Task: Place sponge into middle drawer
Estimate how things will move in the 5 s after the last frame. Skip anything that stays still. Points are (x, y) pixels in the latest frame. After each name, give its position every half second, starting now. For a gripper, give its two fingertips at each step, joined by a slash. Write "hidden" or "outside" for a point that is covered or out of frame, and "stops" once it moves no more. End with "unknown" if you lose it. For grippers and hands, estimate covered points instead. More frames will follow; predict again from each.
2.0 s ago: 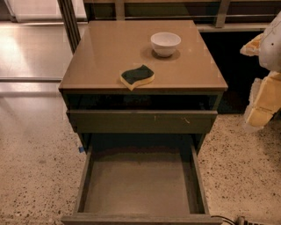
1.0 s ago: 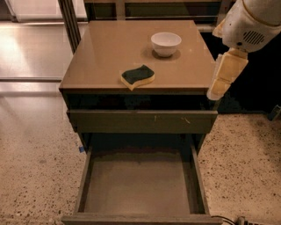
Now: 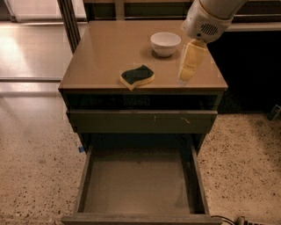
robot gripper: (182, 83)/(182, 28) (167, 81)/(164, 33) (149, 81)/(141, 39) (141, 84)/(131, 44) (138, 87)/(129, 49) (137, 90)/(130, 54) (137, 94)/(130, 58) (135, 94)/(129, 63) (133, 90)/(130, 73) stops

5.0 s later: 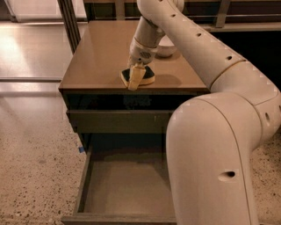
green and yellow sponge: (137, 76) (140, 70) (150, 67) (149, 68) (147, 70) (146, 106) (153, 157) (154, 178) (157, 178) (160, 179) (160, 178)
robot gripper: (132, 89)/(130, 73) (136, 81)/(130, 65) (146, 80)/(137, 63) (146, 81)/(136, 63) (144, 84)/(134, 65) (141, 121)/(130, 96) (149, 172)/(138, 148) (150, 192)/(141, 171) (151, 191)/(145, 171) (152, 189)/(149, 171) (151, 188)/(150, 171)

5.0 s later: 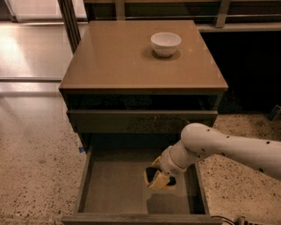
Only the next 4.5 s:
green and yellow sponge: (160, 178) (154, 187) (152, 190) (149, 189) (147, 187) (147, 188) (145, 191) (140, 193) stops
robot gripper: (151, 188)/(150, 171) (145, 197)/(145, 181) (143, 200)/(143, 184) (141, 200)/(141, 184) (139, 196)/(140, 183) (139, 197)/(140, 183) (137, 199)/(138, 186) (132, 201)/(134, 188) stops

